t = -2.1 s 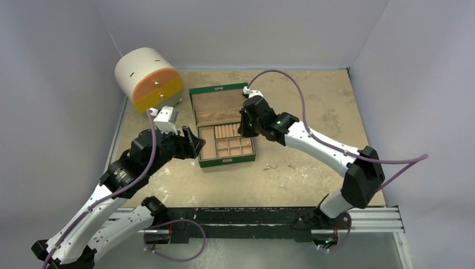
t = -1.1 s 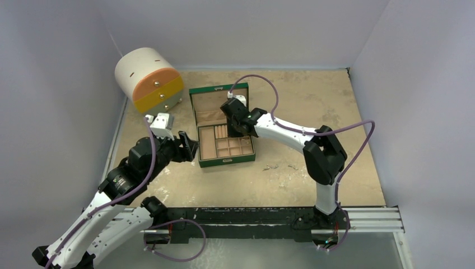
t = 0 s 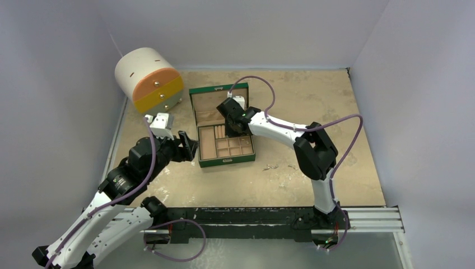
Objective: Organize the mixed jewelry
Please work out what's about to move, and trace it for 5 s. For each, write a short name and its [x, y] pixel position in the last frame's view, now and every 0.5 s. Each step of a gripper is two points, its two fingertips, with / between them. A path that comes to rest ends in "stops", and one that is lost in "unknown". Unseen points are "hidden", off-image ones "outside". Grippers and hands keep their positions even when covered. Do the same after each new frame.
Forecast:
robot's right gripper: [230, 134]/[230, 134] [229, 133]/[232, 133] [243, 137]/[248, 137] [263, 159]/[268, 160] [266, 166]/[270, 168] [267, 166]/[270, 168] [269, 167]/[269, 167] [271, 162]/[271, 162] [261, 144]/[261, 144] [250, 145]/[250, 145] [249, 149]/[249, 149]

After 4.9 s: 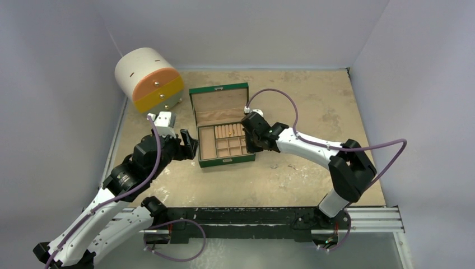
robot's right gripper: [249, 149]/[249, 149] [249, 149]/[250, 149] [255, 144]/[258, 144] [274, 158]/[279, 160] [276, 163]/[280, 165] [274, 164]/[278, 167] [276, 166]/[276, 166] [275, 159]/[275, 159] [264, 142]/[264, 142] [249, 136]/[249, 136] [245, 144]/[245, 144]

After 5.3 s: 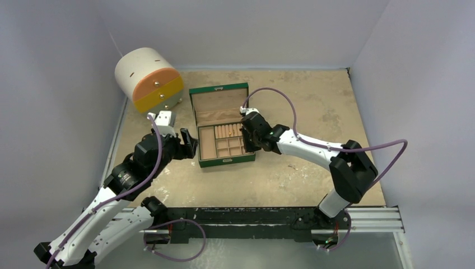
robot's right gripper: [246, 147]/[246, 147] [245, 149]/[246, 149] [250, 148]/[253, 148] [273, 151]/[279, 151] [290, 165]/[296, 166] [294, 166]/[299, 168] [297, 168]/[299, 168] [298, 168]/[298, 168] [295, 155]/[295, 155] [275, 140]/[275, 140] [243, 143]/[243, 143]

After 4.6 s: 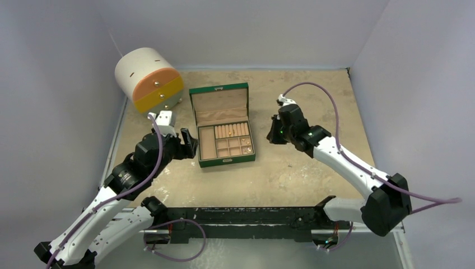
robot's right gripper: [267, 137]/[267, 137] [239, 144]/[239, 144] [234, 148]/[234, 148] [235, 150]/[237, 150] [255, 148]/[258, 147] [282, 155]/[286, 156] [288, 165]/[294, 167] [288, 163]/[293, 165] [289, 164]/[291, 165] [290, 164]/[290, 164] [290, 161]/[290, 161]

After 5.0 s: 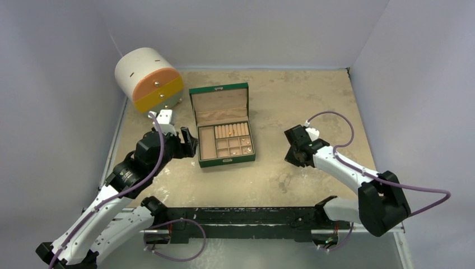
robot's left gripper: [180, 138]/[197, 139] [180, 138]/[197, 139] [180, 138]/[196, 139] [179, 138]/[196, 139] [179, 138]/[196, 139] [179, 138]/[196, 139] [179, 138]/[195, 139] [179, 138]/[196, 139] [178, 137]/[194, 138] [168, 135]/[187, 134] [162, 134]/[183, 131]
robot's right gripper: [290, 160]/[290, 160] [280, 144]/[280, 144] [255, 138]/[255, 138] [237, 147]/[237, 147] [237, 148]/[237, 148] [236, 149]/[236, 149] [235, 149]/[236, 148] [237, 146]/[239, 145] [264, 99]/[264, 99] [273, 86]/[273, 86] [260, 86]/[260, 86]

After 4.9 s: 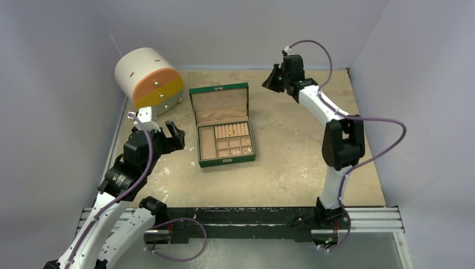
green jewelry box: [223, 125] [223, 125] [223, 126] [224, 132] [226, 141] stops
robot's left gripper: [162, 134]/[183, 131] [161, 134]/[182, 131] [162, 134]/[183, 131] [167, 135]/[187, 132] [180, 125]/[198, 124] [203, 133]/[208, 132] [215, 146]/[215, 146] [218, 153]/[218, 153] [217, 153]/[218, 153] [210, 144]/[213, 144] [190, 127]/[205, 126]
robot's right gripper: [263, 85]/[263, 85] [246, 89]/[246, 89] [242, 95]/[242, 95] [244, 98]/[244, 98] [241, 108]/[241, 108] [236, 129]/[236, 129] [232, 144]/[232, 144] [230, 149]/[230, 149] [232, 152]/[232, 152] [237, 154]/[237, 154] [249, 144]/[261, 141]

